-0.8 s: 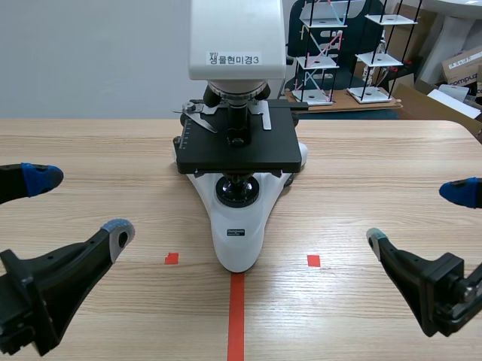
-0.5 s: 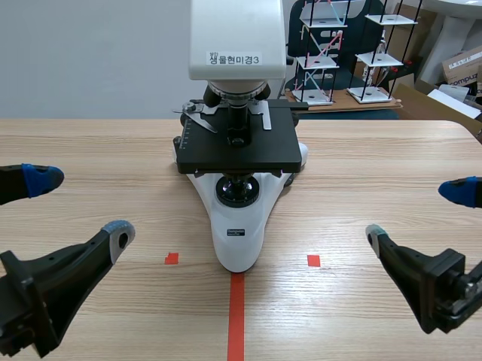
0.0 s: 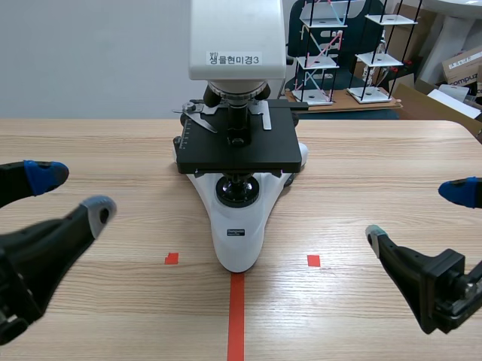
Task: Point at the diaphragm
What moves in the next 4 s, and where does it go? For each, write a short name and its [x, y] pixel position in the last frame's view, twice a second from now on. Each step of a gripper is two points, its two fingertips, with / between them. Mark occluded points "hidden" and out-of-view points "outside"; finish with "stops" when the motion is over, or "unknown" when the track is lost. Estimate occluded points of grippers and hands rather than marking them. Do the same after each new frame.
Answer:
left gripper: [67, 171]/[108, 200] [118, 191]/[143, 209] [169, 211]/[178, 217] [204, 204]/[209, 208] [219, 208]/[224, 211] stops

